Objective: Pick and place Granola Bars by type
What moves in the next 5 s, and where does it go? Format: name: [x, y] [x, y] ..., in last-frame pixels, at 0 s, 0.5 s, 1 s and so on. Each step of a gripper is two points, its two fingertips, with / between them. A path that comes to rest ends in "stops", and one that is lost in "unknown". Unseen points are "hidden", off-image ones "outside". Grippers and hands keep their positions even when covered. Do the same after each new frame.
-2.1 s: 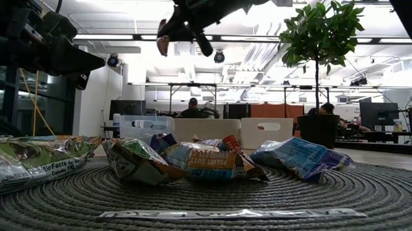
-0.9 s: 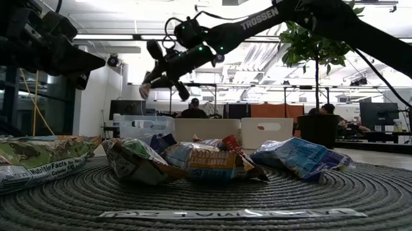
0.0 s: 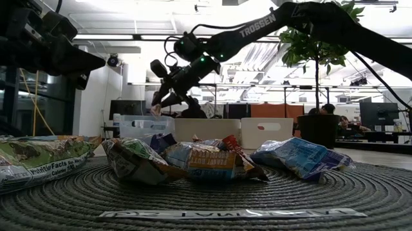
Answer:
robot's right gripper: [152, 103]/[154, 106] [151, 103]/[154, 106] [149, 102]/[152, 105] [146, 97]/[154, 106] [143, 80]/[150, 90] [149, 52]/[156, 62] [157, 16]/[164, 28] outside/[173, 14] [204, 18]/[218, 29] [210, 48]/[230, 59] [218, 88]/[243, 100]

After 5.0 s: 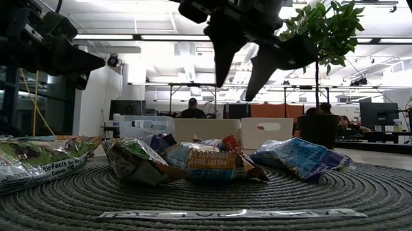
red and blue granola bar: [220, 150] [220, 150] [220, 150] [220, 150] [220, 150] [220, 152] [220, 156] [206, 105] [190, 21] [177, 2] [165, 14]
blue and purple granola bar: [301, 158] [301, 158] [301, 158] [301, 158] [301, 158] [298, 159] [294, 159] stops
peanut butter chocolate granola bar: [207, 162] [207, 162] [207, 162] [207, 162] [207, 162] [200, 163] [190, 163] [187, 164] stops
green and orange granola bar: [139, 162] [139, 162] [139, 162] [139, 162] [139, 162] [133, 163] [125, 163] [120, 164] stops
robot's right gripper: [218, 88]/[243, 100] [220, 100]/[250, 114] [204, 122]/[237, 138] [199, 134]/[231, 148] [193, 144]/[225, 157] [192, 151]/[224, 163] [195, 156]/[215, 164] [193, 124]/[202, 130] [180, 15]/[184, 21] outside outside/[171, 4]

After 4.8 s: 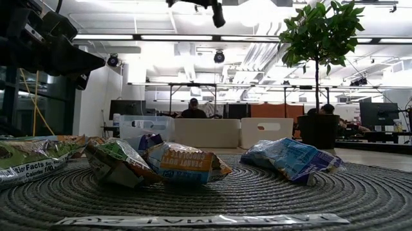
red and blue granola bar: [171, 1] [156, 32] [136, 44] [142, 67] [147, 89] [153, 111] [156, 119] [156, 119] [156, 119] hidden hidden
robot's right gripper: outside [161, 22]/[163, 26] [141, 34]/[142, 38] [134, 51]/[136, 54] [147, 82]/[149, 84] [152, 105]/[154, 107] [154, 112]/[157, 114] [154, 112]/[157, 114] [151, 109]/[156, 114] [151, 87]/[159, 96] [163, 17]/[169, 29]

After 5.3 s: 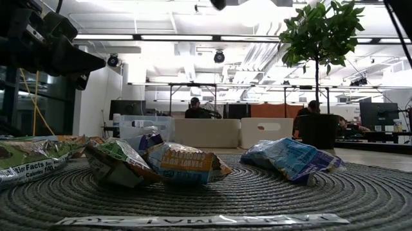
robot's right gripper: outside outside [207, 17]/[227, 32] [240, 89]/[266, 102] [252, 81]/[283, 98] [231, 52]/[263, 78] [169, 1]/[201, 36] [209, 59]/[243, 73] [245, 117]/[273, 120] [254, 163]/[285, 161] [245, 163]/[276, 163]

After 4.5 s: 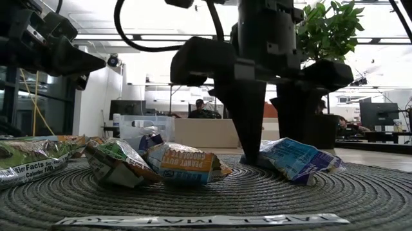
blue and purple granola bar: [292, 159] [292, 159] [288, 151] [274, 129] [261, 108] [232, 93] [204, 79] [188, 73] [192, 81] [195, 88] [199, 98]
robot's right gripper: [254, 163]/[285, 161] [245, 163]/[276, 163] [250, 163]/[272, 162] [252, 162]/[262, 162] [230, 117]/[239, 119] [184, 45]/[190, 49] [162, 49]/[165, 53] [185, 70]/[187, 71] [195, 79]/[196, 80] [188, 89]/[189, 88] [189, 96]/[189, 95]

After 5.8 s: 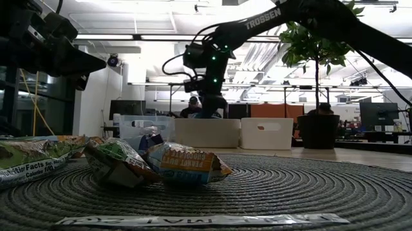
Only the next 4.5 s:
robot's right gripper: [204, 123]/[203, 122] [201, 122]/[200, 120] [202, 122]/[201, 118] [190, 93]/[193, 91] [158, 59]/[164, 65] [175, 40]/[184, 53] [170, 14]/[184, 31] [139, 73]/[162, 86] [123, 105]/[150, 114] [112, 121]/[137, 126]

